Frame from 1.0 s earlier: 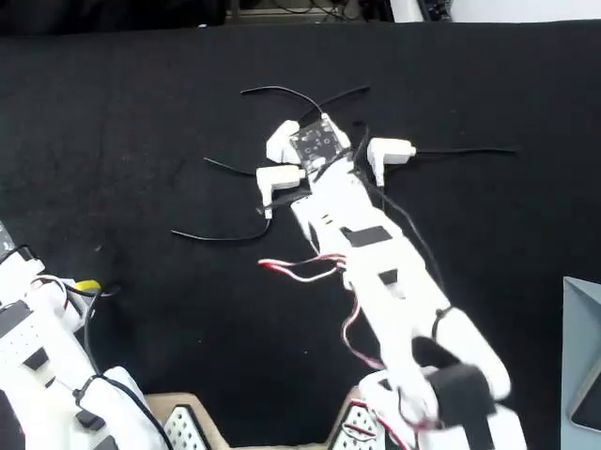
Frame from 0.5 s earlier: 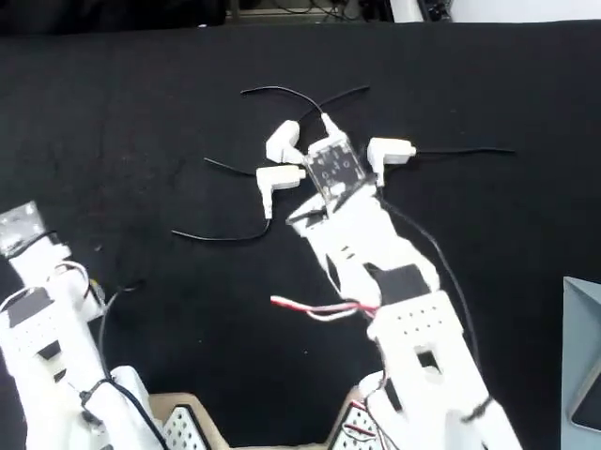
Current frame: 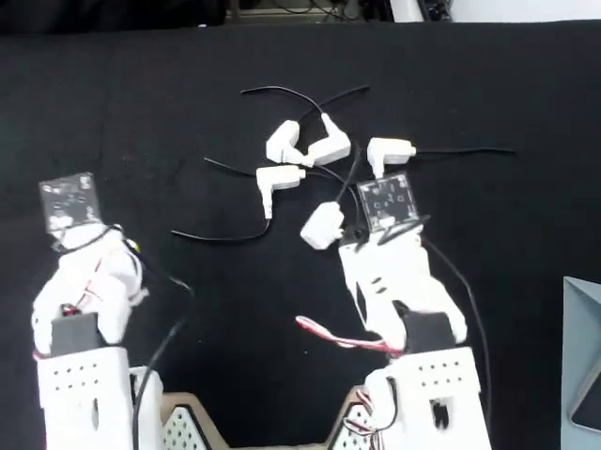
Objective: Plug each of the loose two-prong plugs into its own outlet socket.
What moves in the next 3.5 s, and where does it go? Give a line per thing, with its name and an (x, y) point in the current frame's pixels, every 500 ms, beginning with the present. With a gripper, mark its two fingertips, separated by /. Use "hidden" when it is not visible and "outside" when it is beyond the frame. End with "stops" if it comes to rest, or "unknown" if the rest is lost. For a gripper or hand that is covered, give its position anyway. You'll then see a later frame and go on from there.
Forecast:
white plug with black cable: (324, 226) (335, 234) (338, 235) (340, 236) (350, 238) stops
left gripper: (105, 240)/(117, 236) (127, 251)/(139, 249) (132, 247)/(143, 245) (148, 244)/(158, 242) (152, 247)/(162, 244) (151, 268)/(161, 266) (150, 293)/(161, 292) (150, 293)/(161, 292)
right gripper: (351, 226)/(362, 223) (361, 233)/(370, 232) (369, 229)/(379, 228) (374, 245)/(383, 243) (362, 274)/(372, 271) (355, 284)/(365, 281) (356, 290)/(366, 287) (356, 290)/(366, 287)

